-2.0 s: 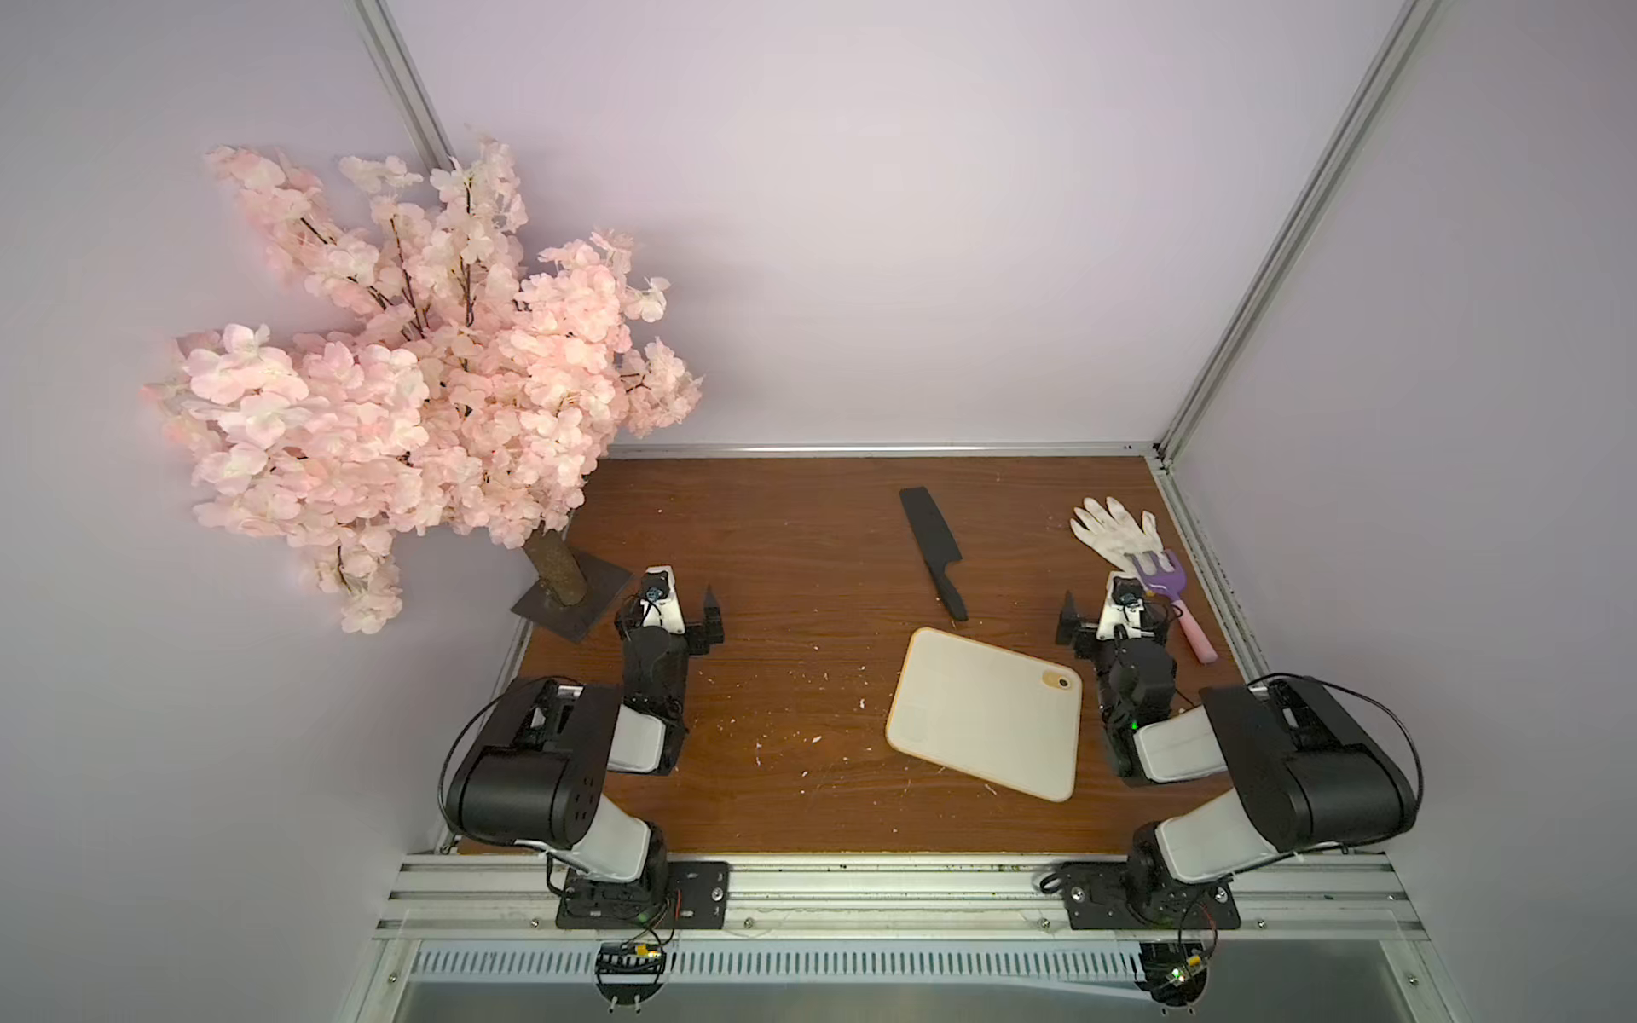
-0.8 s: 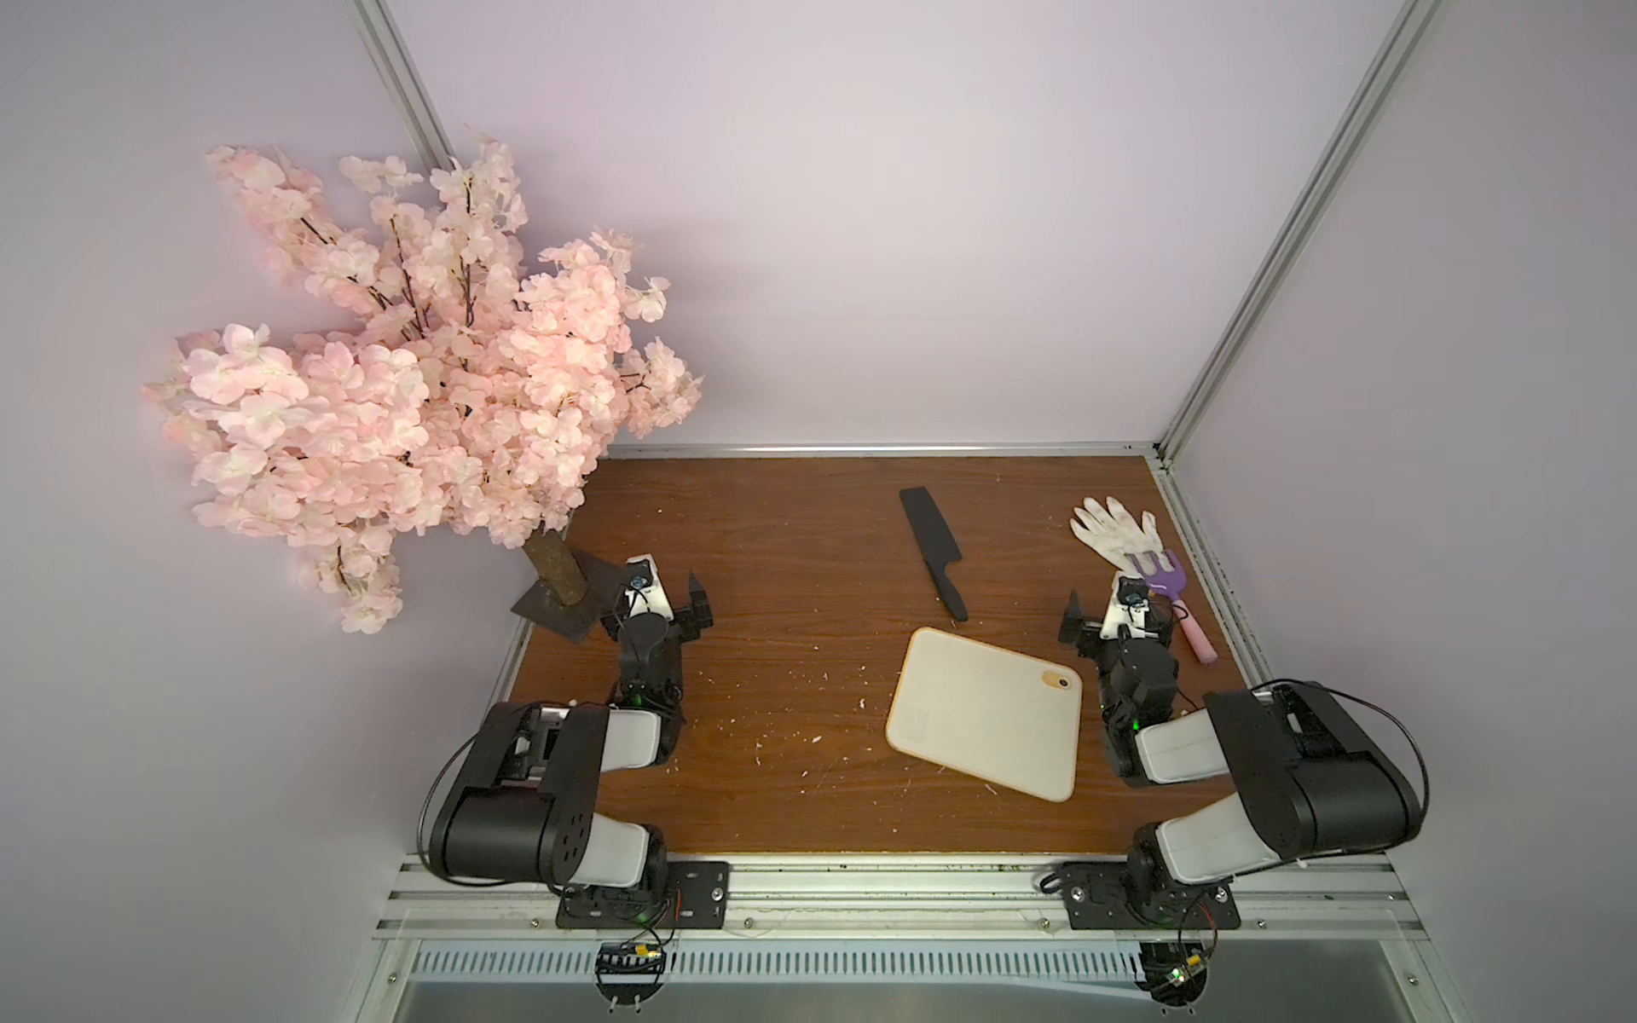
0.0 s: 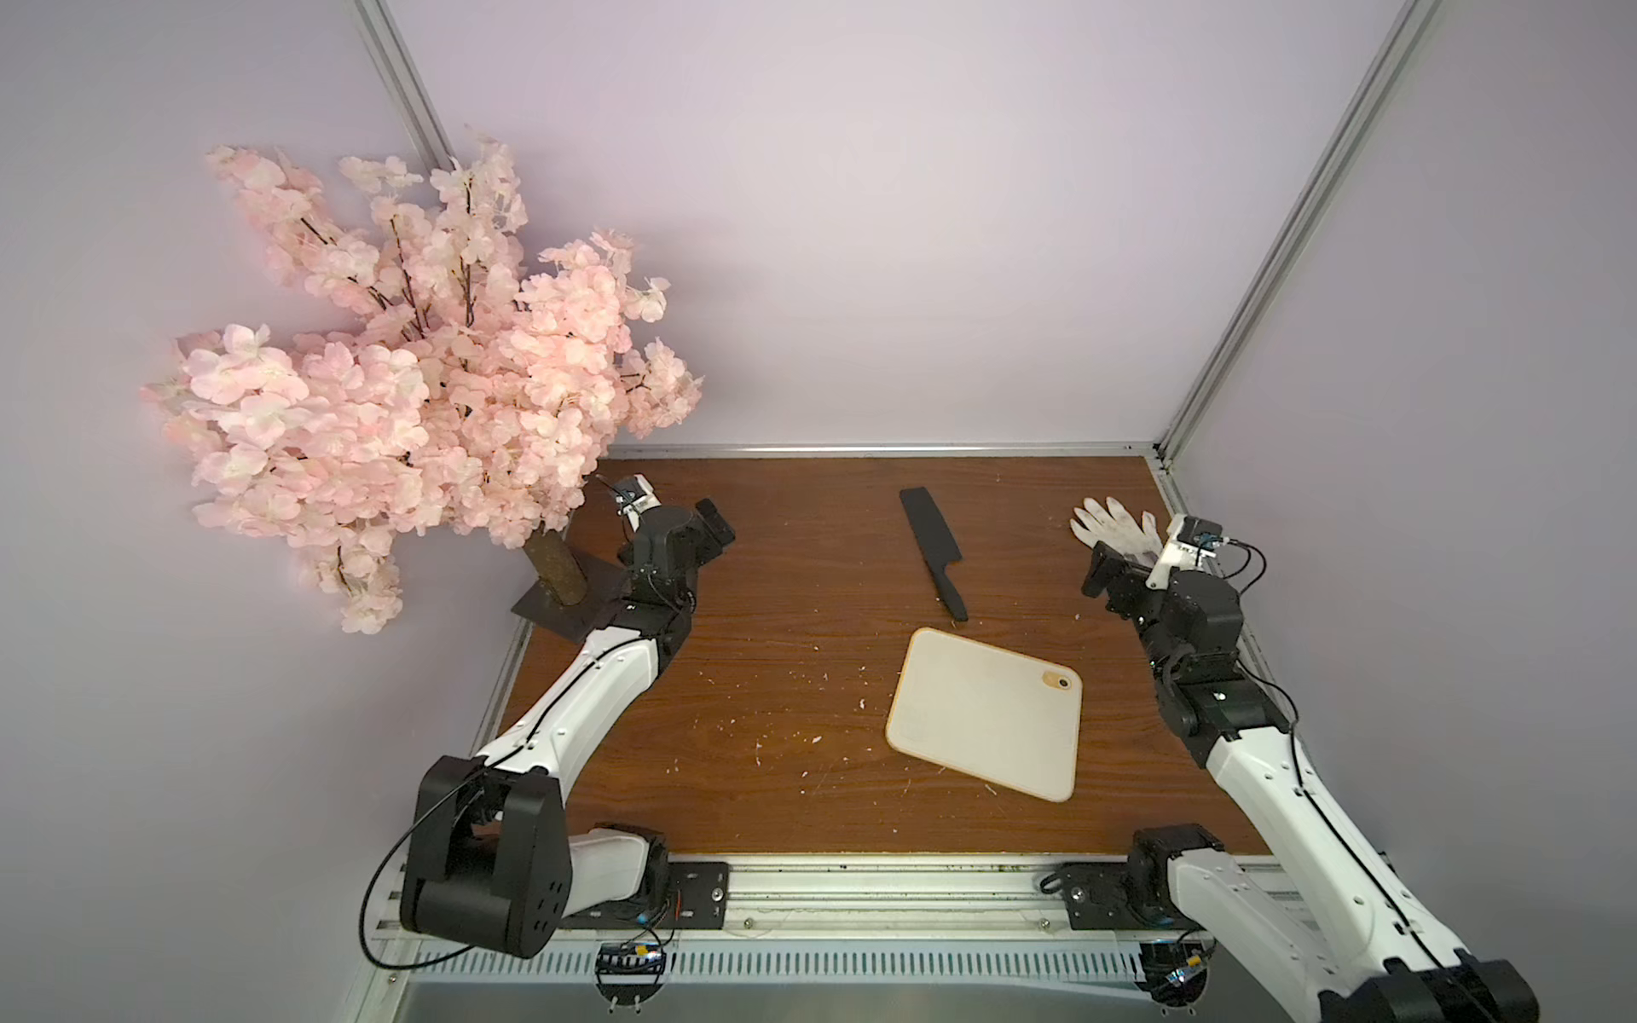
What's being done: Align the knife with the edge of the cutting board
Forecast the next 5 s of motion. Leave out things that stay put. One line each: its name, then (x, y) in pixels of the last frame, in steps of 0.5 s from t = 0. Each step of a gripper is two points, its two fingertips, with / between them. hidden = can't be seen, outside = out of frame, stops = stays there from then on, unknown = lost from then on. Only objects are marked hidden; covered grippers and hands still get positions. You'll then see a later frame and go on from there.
white cutting board: (985, 714) (985, 714) (985, 714) (985, 714) (985, 714) (981, 713) (961, 711) (947, 710) (926, 701) (888, 683) (866, 670)
robot's left gripper: (653, 533)/(709, 501) (714, 528)/(773, 512) (820, 589)/(875, 600) (853, 634)/(904, 645) (878, 678)/(928, 693) (874, 672)/(925, 686) (827, 610)/(880, 613) (811, 607)/(864, 604) (806, 605)/(859, 601) (801, 604)/(855, 600) (792, 600)/(845, 592)
robot's right gripper: (1098, 542)/(1161, 562) (1068, 554)/(1128, 568) (1040, 628)/(1097, 647) (1049, 652)/(1103, 684) (1045, 681)/(1098, 715) (1032, 682)/(1082, 715) (995, 685)/(1046, 712) (995, 711)/(1046, 738) (961, 718)/(1012, 739) (918, 683)/(972, 696) (892, 659)/(945, 666)

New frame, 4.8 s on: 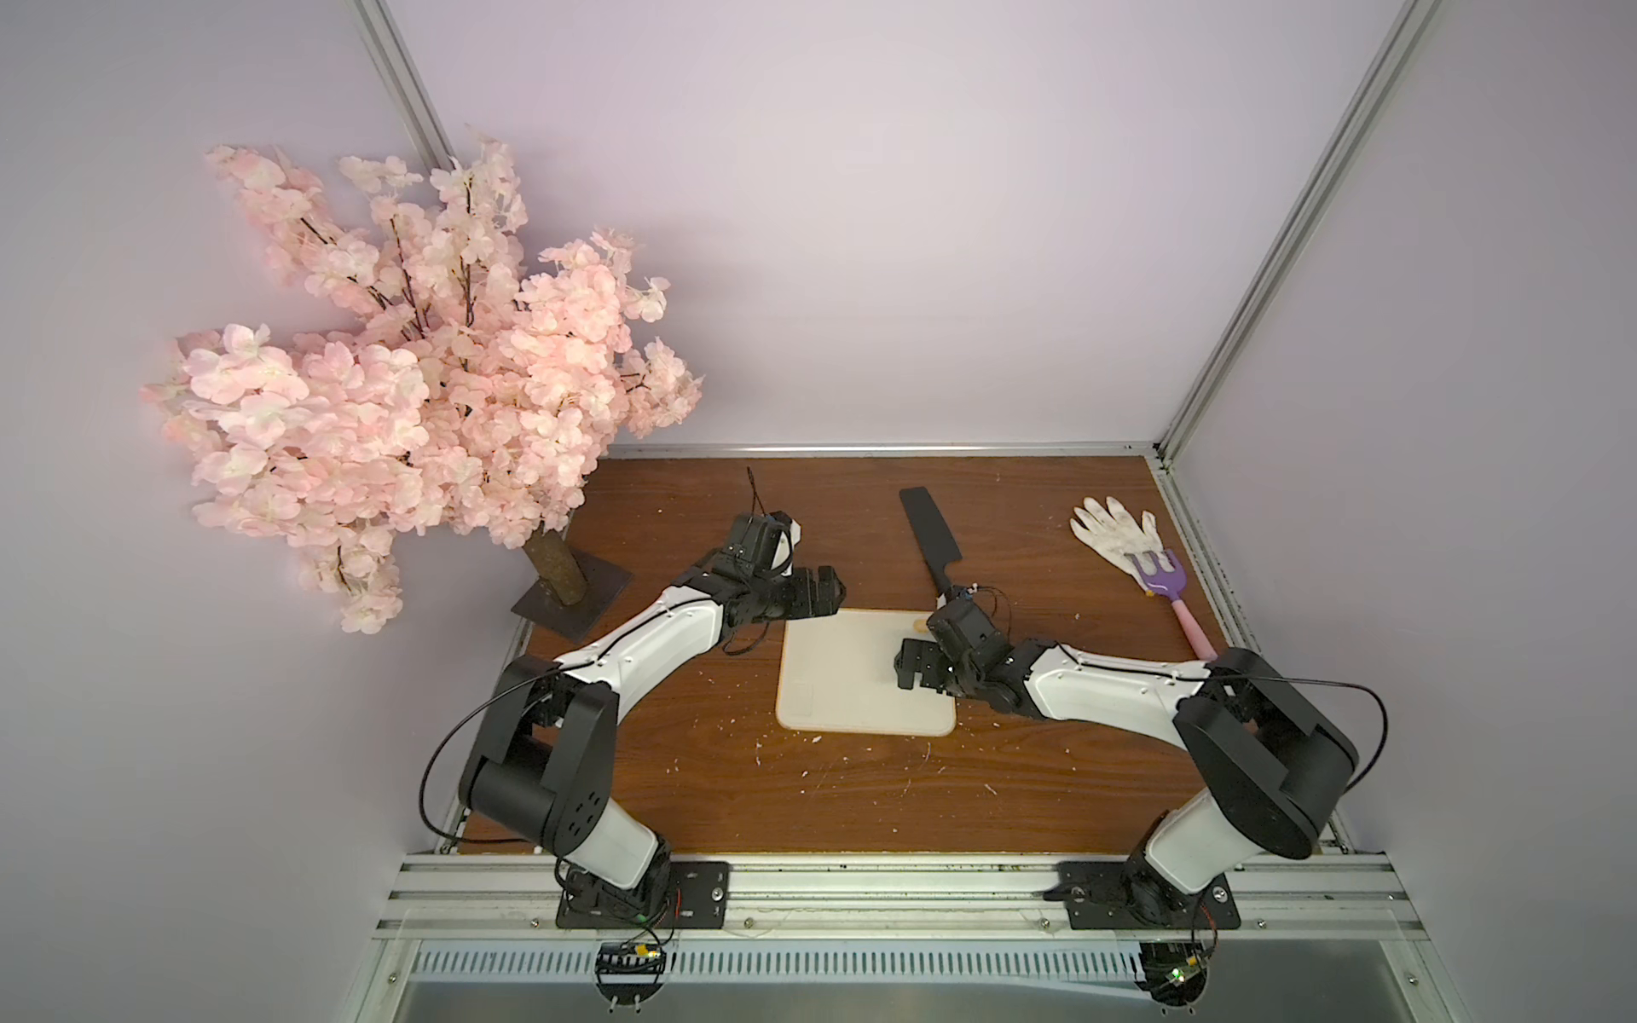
robot's left gripper: (792, 600)/(846, 593) (790, 599)/(842, 590) (755, 649)/(805, 627) (759, 670)/(809, 647) (777, 667)/(827, 648) (786, 666)/(836, 649) (788, 667)/(839, 651) stops

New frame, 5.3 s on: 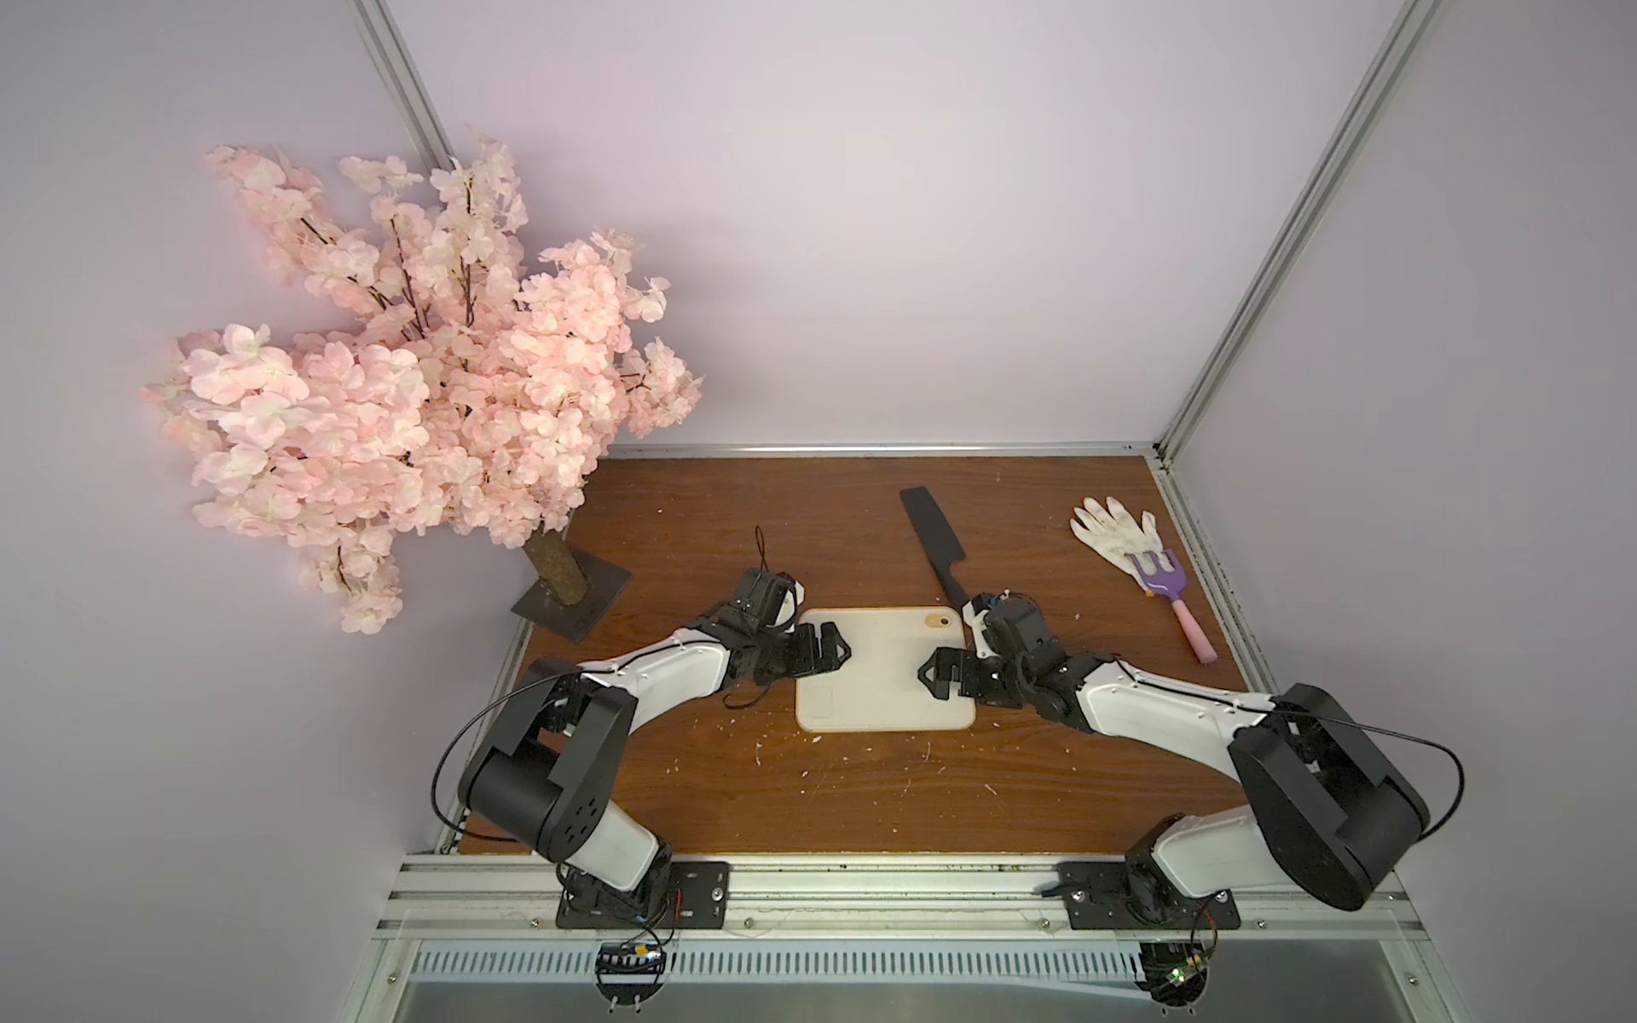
robot's left gripper: (800, 668)/(851, 656) (804, 667)/(855, 656) (804, 666)/(855, 656) (791, 670)/(843, 657) (752, 602)/(808, 587) (737, 540)/(796, 527) (714, 528)/(776, 518) stops
robot's right gripper: (918, 674)/(966, 682) (921, 676)/(969, 685) (921, 676)/(970, 683) (925, 656)/(975, 661) (937, 633)/(988, 634) (941, 621)/(992, 618) (932, 595)/(984, 589) (923, 566)/(971, 558) (919, 566)/(959, 555) (931, 573)/(962, 563) (936, 582)/(962, 575)

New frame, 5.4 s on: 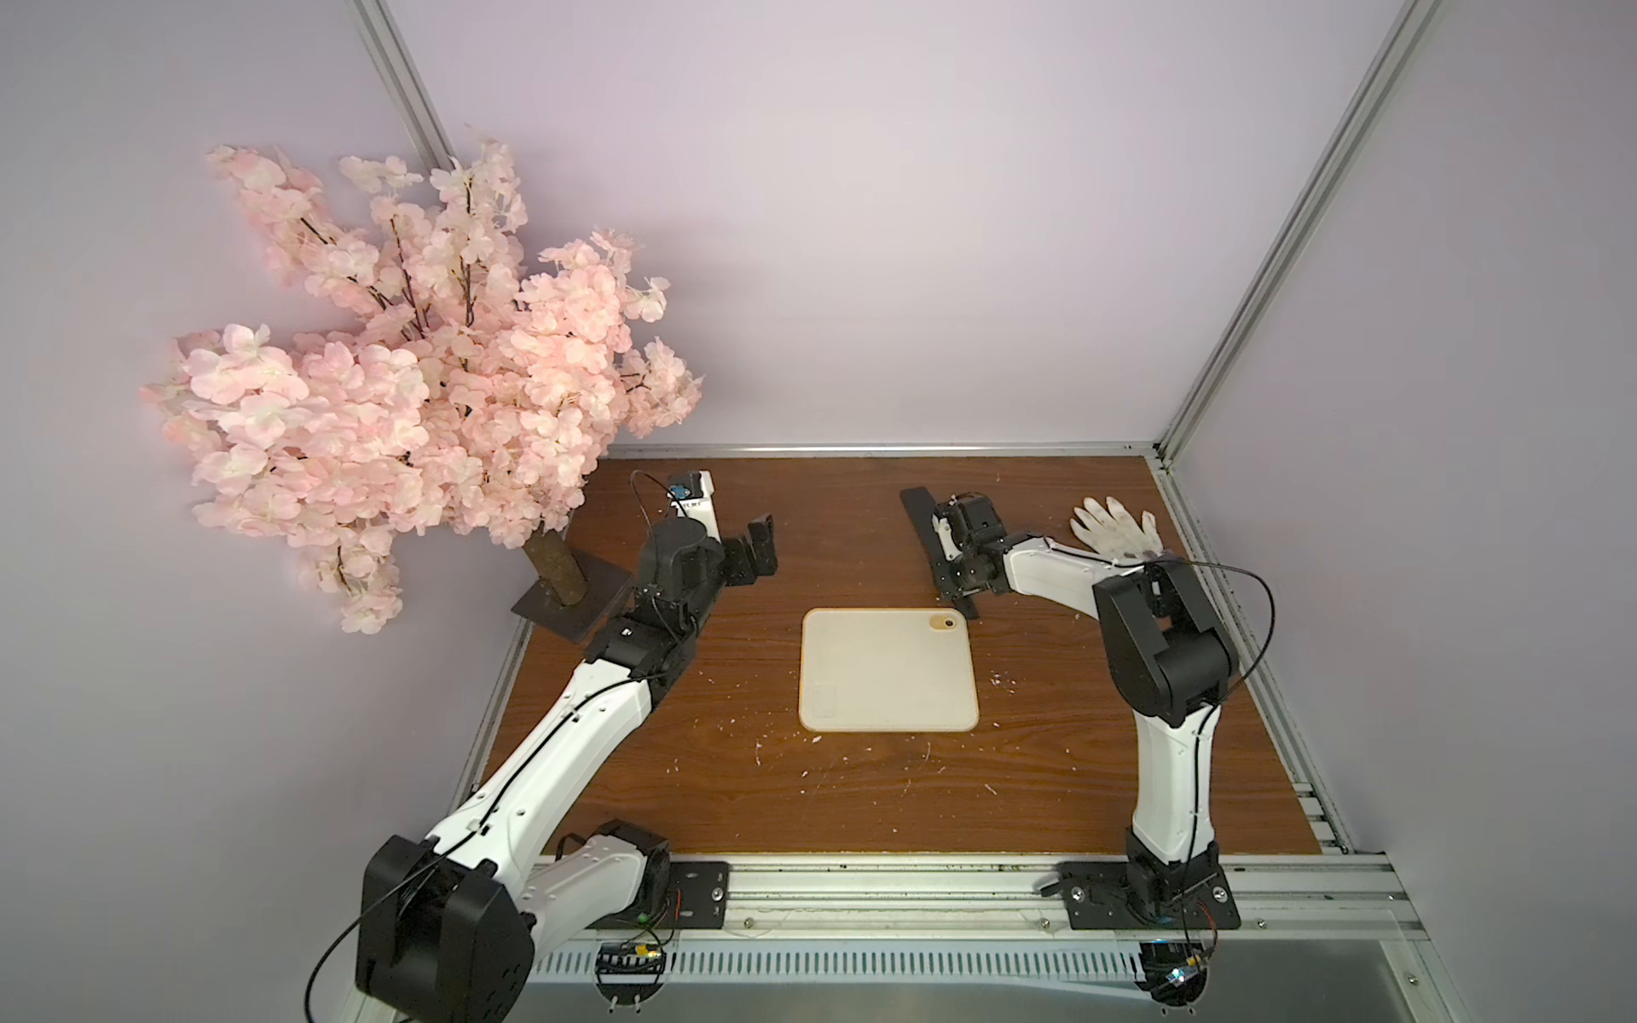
black knife: (939, 547) (947, 546) (961, 544) (964, 553) (953, 577) stops
robot's right gripper: (939, 579)/(959, 574) (948, 575)/(960, 572) (959, 573)/(972, 570) (962, 571)/(973, 568) (952, 605)/(961, 602) (960, 596)/(966, 594) (942, 588)/(978, 579) (920, 613)/(958, 602) (927, 638)/(959, 629) stops

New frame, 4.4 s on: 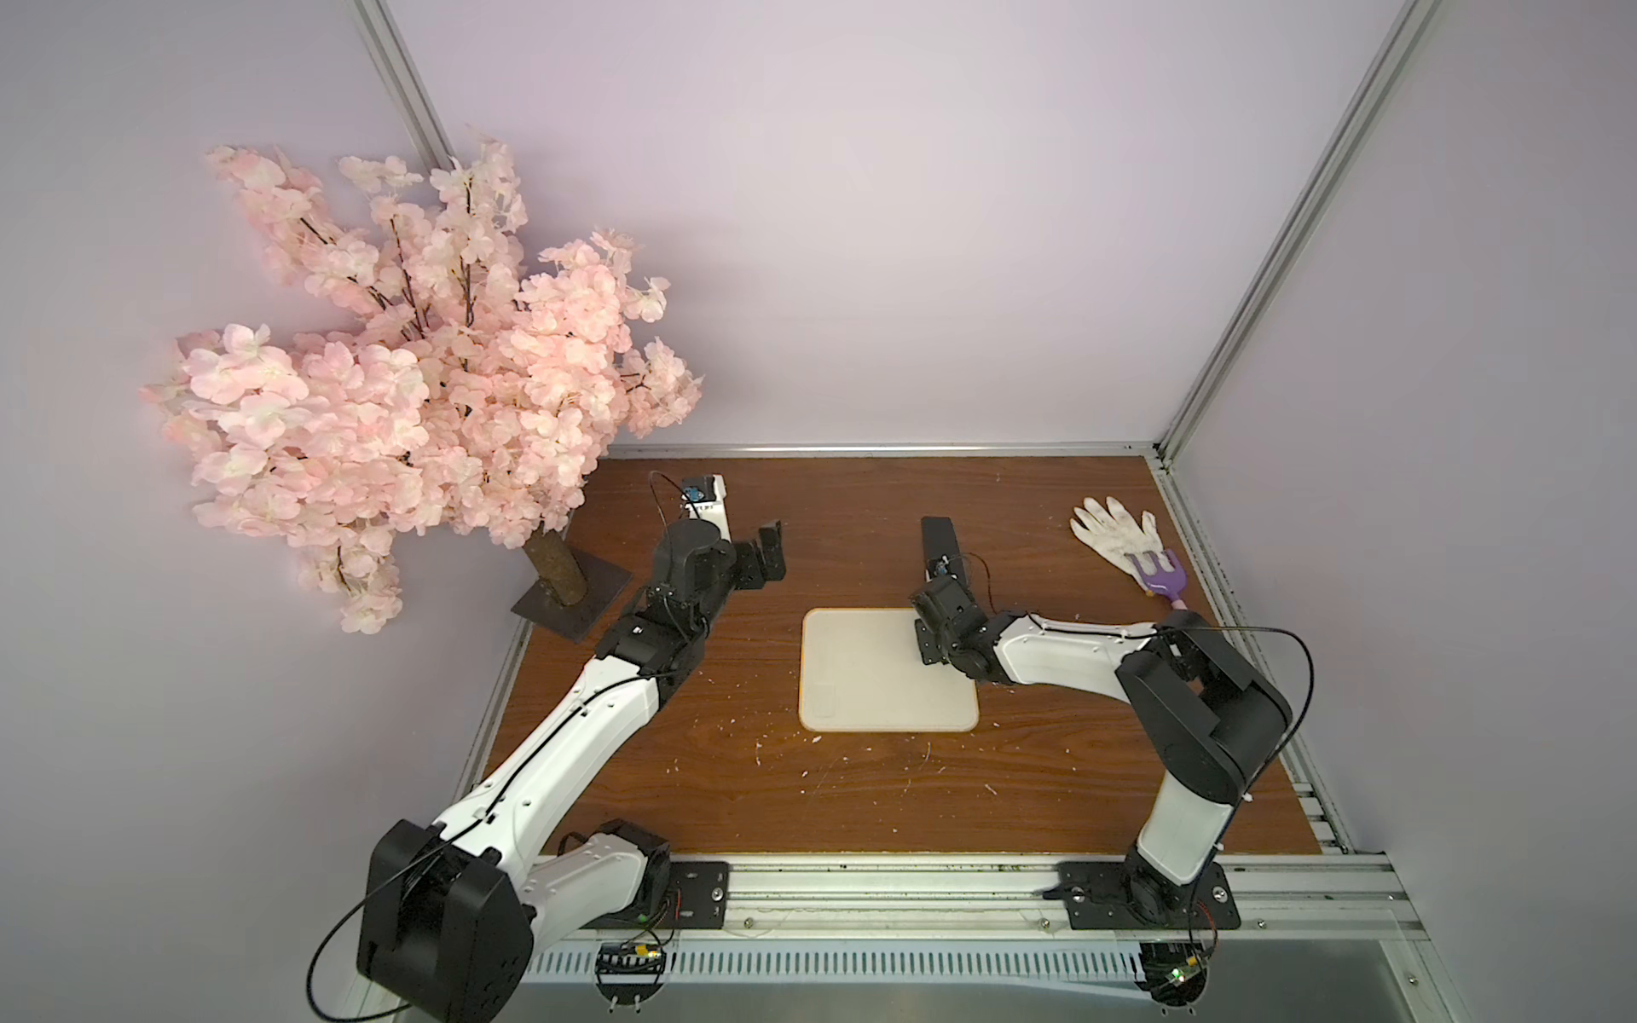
black knife: (941, 583) (942, 583) (944, 583) (947, 595) (950, 611) (953, 626) (951, 630) (948, 631) stops
robot's right gripper: (926, 631)/(955, 626) (931, 629)/(948, 627) (935, 620)/(952, 617) (941, 600)/(959, 598) (945, 603)/(963, 600) (947, 629)/(965, 625) (944, 668)/(963, 664) (945, 710)/(962, 705) (935, 708)/(956, 703) (921, 703)/(947, 696) (925, 696)/(954, 689)

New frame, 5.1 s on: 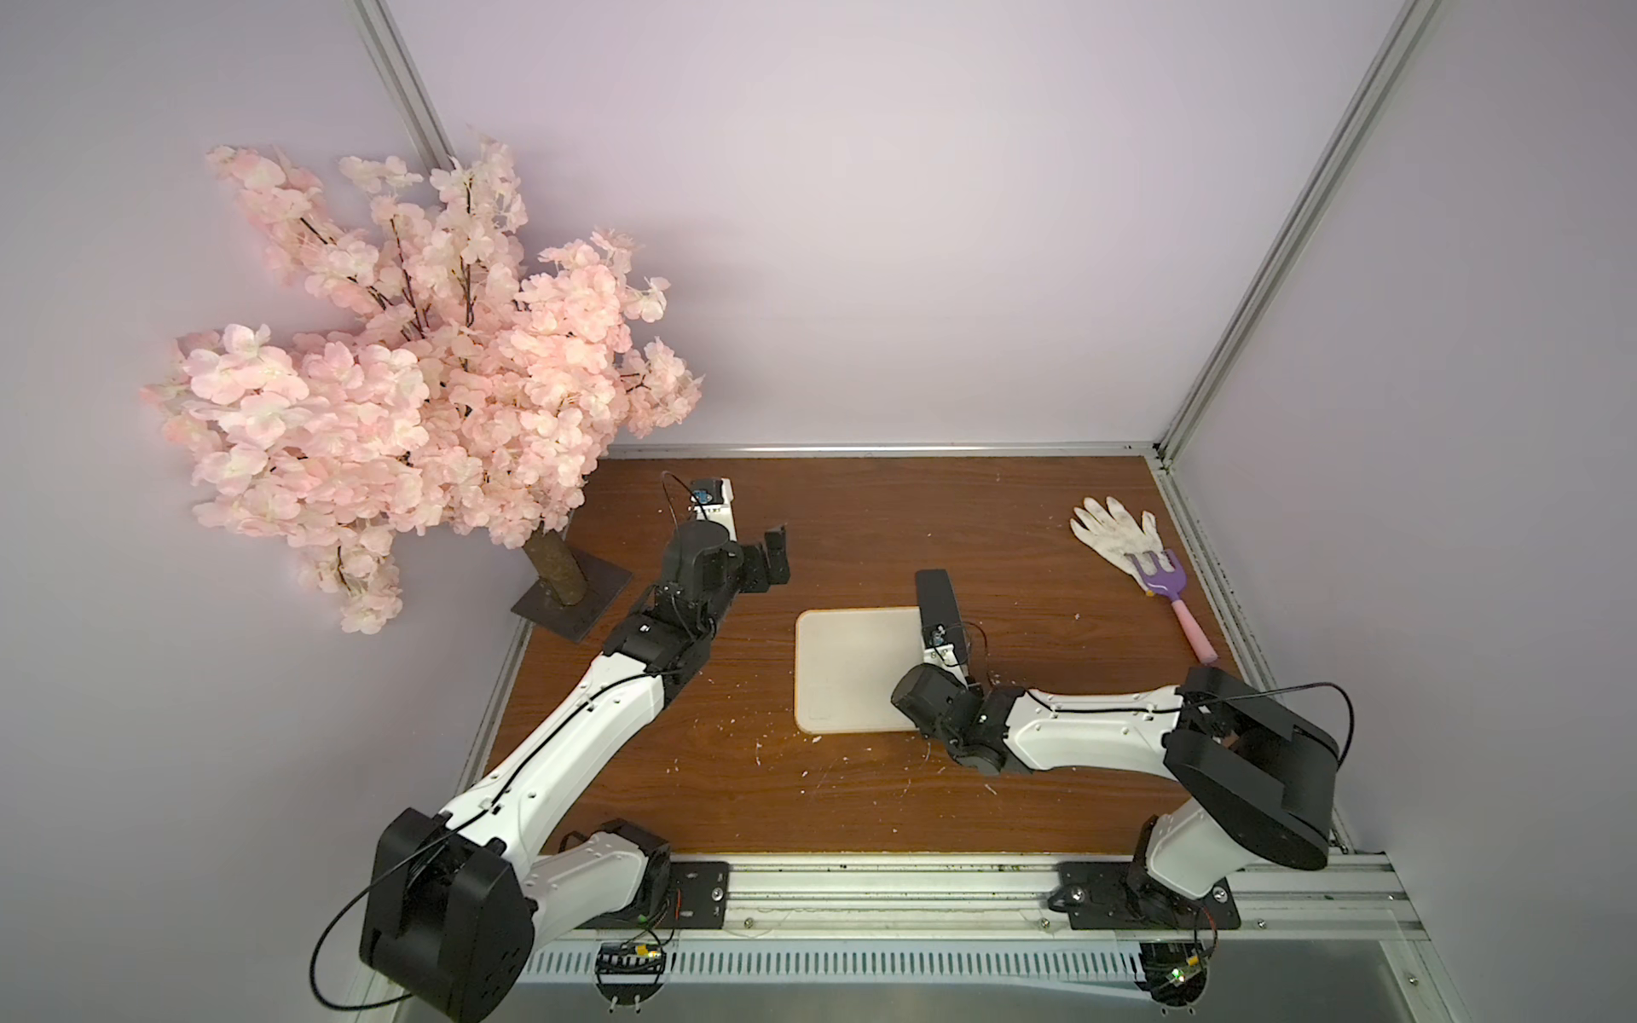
robot's right gripper: (926, 693)/(952, 687) (930, 686)/(946, 684) (940, 678)/(956, 675) (954, 664)/(954, 664) (932, 679)/(967, 674) (930, 704)/(963, 699) (924, 693)/(955, 689) (920, 690)/(949, 687) (926, 702)/(954, 700) (931, 703)/(949, 702) (950, 705)/(970, 704)

